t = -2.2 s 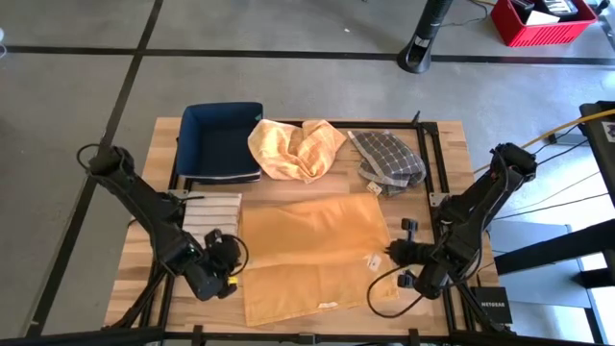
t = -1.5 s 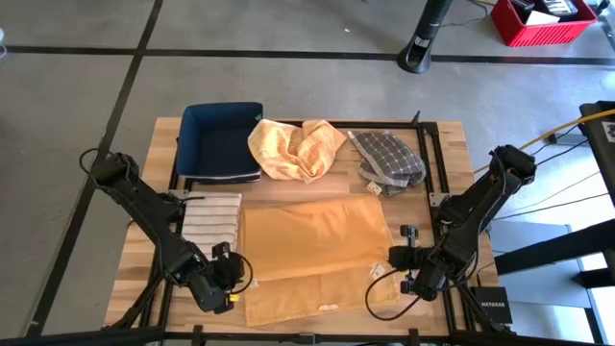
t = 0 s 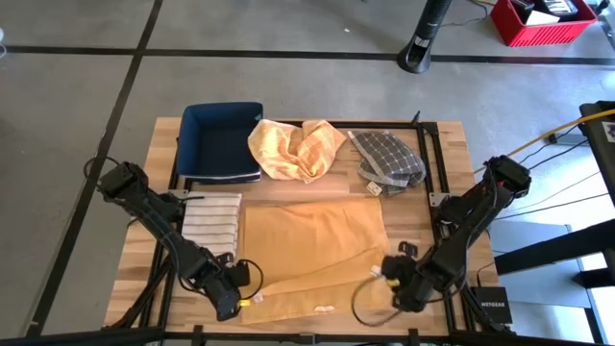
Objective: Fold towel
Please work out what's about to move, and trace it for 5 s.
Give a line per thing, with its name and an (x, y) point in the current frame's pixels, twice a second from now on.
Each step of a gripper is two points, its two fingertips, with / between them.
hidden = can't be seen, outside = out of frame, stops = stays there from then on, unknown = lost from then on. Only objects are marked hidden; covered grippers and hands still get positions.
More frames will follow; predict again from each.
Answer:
robot's left gripper: (238, 288)/(240, 299) (235, 284)/(237, 294) (235, 284)/(237, 294) (237, 282)/(239, 292) (238, 281)/(240, 291) (240, 279)/(241, 289) (241, 280)/(242, 290) (244, 290)/(245, 300) (244, 288)/(246, 298) (253, 285)/(255, 290) (257, 291)/(257, 292)
robot's right gripper: (387, 283)/(389, 272) (379, 268)/(382, 259) (381, 301)/(381, 291) (379, 286)/(383, 278) (377, 264)/(381, 256) (376, 261)/(381, 255) stops

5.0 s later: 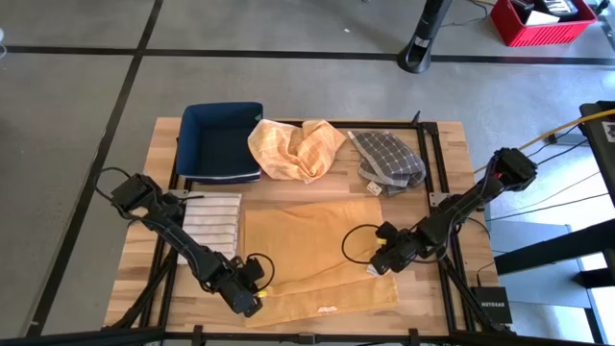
plain orange towel: (319, 259) (319, 259) (319, 260) (320, 260) (322, 264) (324, 269) (324, 272) (324, 273) (325, 276) (326, 279) (320, 275)
robot's left gripper: (257, 291)/(257, 292) (258, 292)/(258, 292) (258, 292)/(258, 292) (263, 294)/(263, 294) (258, 301)/(258, 301) (255, 310)/(255, 310) (253, 316)/(253, 316) (253, 315)/(253, 315) (250, 316)/(251, 317) (249, 314)/(250, 323) (264, 276)/(267, 284)
robot's right gripper: (374, 259)/(380, 253) (373, 260)/(379, 254) (375, 257)/(376, 255) (380, 261)/(380, 260) (397, 280)/(397, 280) (401, 287)/(401, 287) (403, 301)/(403, 301) (404, 313)/(404, 313) (408, 329)/(408, 325) (412, 338)/(411, 327) (377, 293)/(376, 282)

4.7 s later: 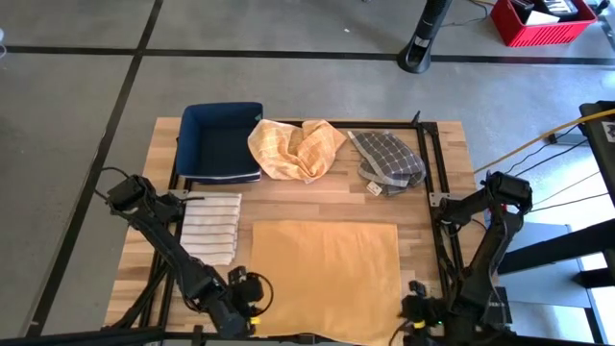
plain orange towel: (327, 280) (316, 272) (312, 273) (311, 272) (311, 266) stops
robot's left gripper: (261, 300)/(263, 309) (252, 255)/(255, 262) (255, 263)/(258, 270) (261, 267)/(262, 275) (264, 271)/(266, 279) (252, 323)/(251, 332) (245, 302)/(245, 311) stops
robot's right gripper: (396, 328)/(395, 316) (378, 274)/(379, 264) (383, 269)/(384, 258) (376, 284)/(376, 273) (380, 274)/(381, 264) (376, 322)/(374, 310) (376, 330)/(375, 318) (373, 337)/(369, 325) (368, 332)/(365, 321) (387, 335)/(384, 326) (385, 330)/(381, 317)

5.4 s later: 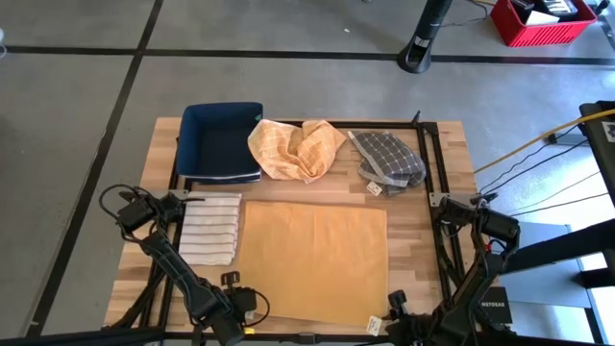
plain orange towel: (311, 263) (311, 264) (311, 264) (310, 264) (310, 264) (310, 264) (311, 262) (311, 259) (312, 254) (314, 249) (316, 243)
robot's left gripper: (245, 301)/(246, 310) (245, 301)/(245, 310) (238, 305)/(239, 314) (237, 303)/(238, 312) (235, 304)/(236, 313) (236, 308)/(236, 308) (239, 292)/(239, 292) (256, 244)/(256, 244) (251, 179)/(251, 179) (238, 134)/(238, 134) (220, 138)/(220, 138)
robot's right gripper: (385, 326)/(382, 317) (383, 323)/(383, 323) (385, 322)/(385, 322) (385, 322)/(385, 322) (384, 322)/(384, 322) (385, 321)/(385, 321) (387, 310)/(387, 310) (383, 262)/(383, 262) (396, 184)/(396, 184) (413, 144)/(413, 144) (408, 145)/(408, 145)

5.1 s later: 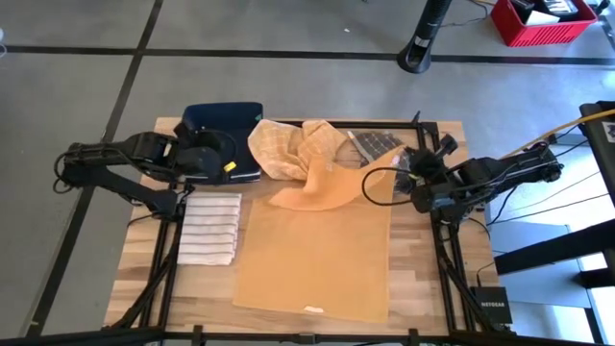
robot's left gripper: (223, 145)/(223, 145) (266, 166)/(267, 168) (313, 158)/(318, 165) (319, 153)/(324, 159) (321, 159)/(326, 165) (326, 158)/(329, 162) (325, 159)/(325, 159) (285, 141)/(285, 141) (256, 126)/(256, 126) (249, 116)/(249, 116) (250, 135)/(250, 135)
robot's right gripper: (406, 149)/(406, 149) (387, 169)/(387, 169) (386, 170)/(386, 170) (386, 170)/(386, 170) (386, 170)/(386, 170) (386, 170)/(386, 170) (386, 171)/(386, 171) (386, 169)/(386, 169) (396, 145)/(396, 145) (403, 134)/(403, 134) (396, 151)/(396, 151)

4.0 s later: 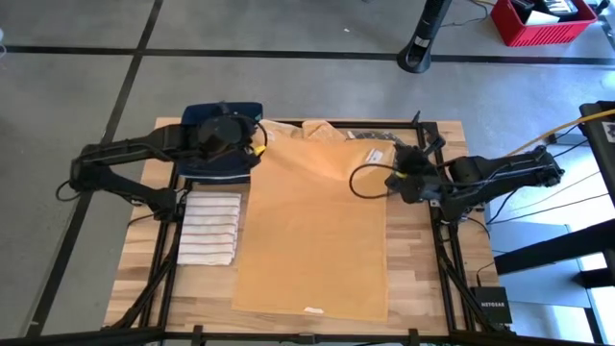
plain orange towel: (315, 231) (313, 234) (312, 238) (310, 244) (309, 255) (309, 258) (308, 259) (307, 262) (307, 265) stops
robot's left gripper: (256, 126)/(256, 126) (249, 116)/(249, 116) (250, 135)/(250, 135) (249, 173)/(249, 173) (243, 219)/(244, 219) (247, 255)/(247, 256) (242, 276)/(242, 276) (238, 288)/(238, 288) (232, 292)/(232, 292) (231, 298)/(231, 299) (230, 306)/(230, 307)
robot's right gripper: (396, 145)/(396, 145) (403, 134)/(403, 134) (396, 151)/(396, 151) (387, 191)/(387, 191) (389, 241)/(389, 241) (393, 273)/(393, 273) (392, 287)/(392, 287) (389, 302)/(389, 302) (391, 311)/(391, 311) (390, 320)/(390, 320) (389, 323)/(389, 320)

